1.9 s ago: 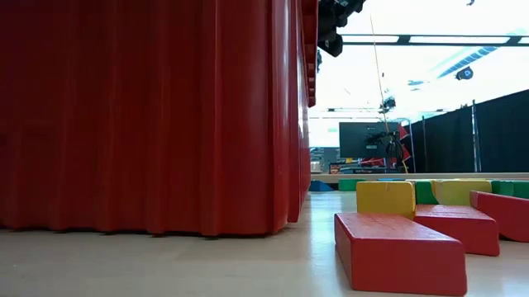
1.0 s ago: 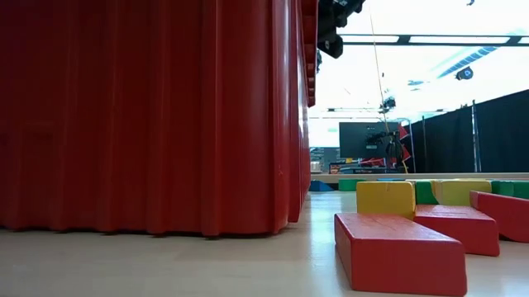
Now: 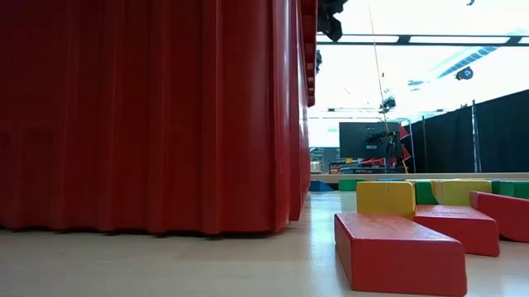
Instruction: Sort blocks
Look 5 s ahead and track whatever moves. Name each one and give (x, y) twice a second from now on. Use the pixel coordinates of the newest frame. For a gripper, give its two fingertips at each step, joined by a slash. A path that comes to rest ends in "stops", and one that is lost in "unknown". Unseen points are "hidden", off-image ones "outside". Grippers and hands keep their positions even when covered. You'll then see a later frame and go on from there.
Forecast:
black robot gripper: (285, 30)/(287, 33) (289, 31)/(290, 35) (294, 35)/(296, 38) (305, 42)/(306, 46) (322, 59)/(326, 65) (318, 64)/(329, 75) (314, 69)/(326, 83) (309, 76)/(320, 92) (308, 78)/(317, 95) (320, 80)/(325, 86) (317, 87)/(320, 90)

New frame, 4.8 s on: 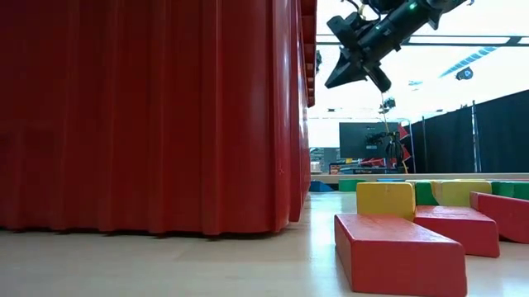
red plastic bin: (151, 114) (146, 111) (140, 108) (137, 105) (135, 99) (135, 92) (135, 94) (135, 98) stops
black robot gripper: (325, 84)/(327, 87) (306, 91)/(309, 94) (288, 98)/(290, 101) (274, 103)/(276, 106) (273, 99)/(275, 102) (273, 92)/(275, 95) (274, 93)/(276, 96) (276, 95)/(278, 99) (277, 97)/(279, 100) (276, 92)/(278, 95) (275, 87)/(278, 90)

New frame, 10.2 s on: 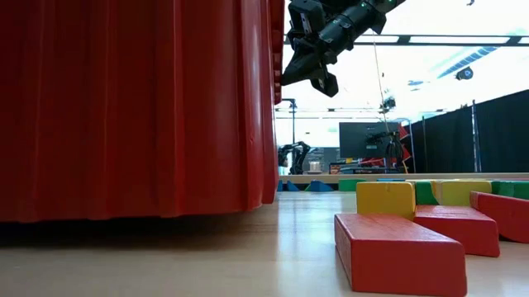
red plastic bin: (136, 107) (137, 106) (141, 107) (141, 107) (141, 107) (141, 107) (143, 108) (145, 114) stops
black robot gripper: (279, 83)/(281, 86) (278, 83)/(280, 86) (279, 83)/(281, 86) (279, 83)/(281, 86) (279, 83)/(281, 86) (279, 83)/(281, 86) (279, 81)/(281, 84) (278, 68)/(280, 71) (277, 58)/(278, 62) stops

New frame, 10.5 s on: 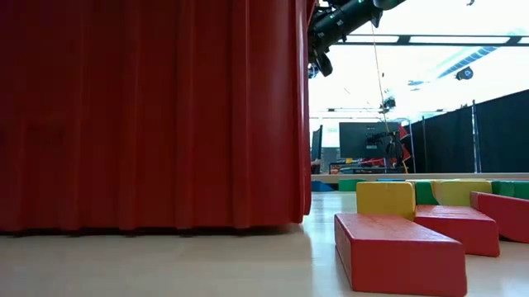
red plastic bin: (155, 114) (155, 116) (164, 116) stops
black robot gripper: (278, 64)/(279, 67) (278, 64)/(279, 67) (279, 63)/(280, 66) (279, 59)/(280, 63) (279, 56)/(280, 59) (279, 54)/(280, 57) (279, 63)/(281, 66) (279, 63)/(281, 66) (277, 51)/(279, 54) stops

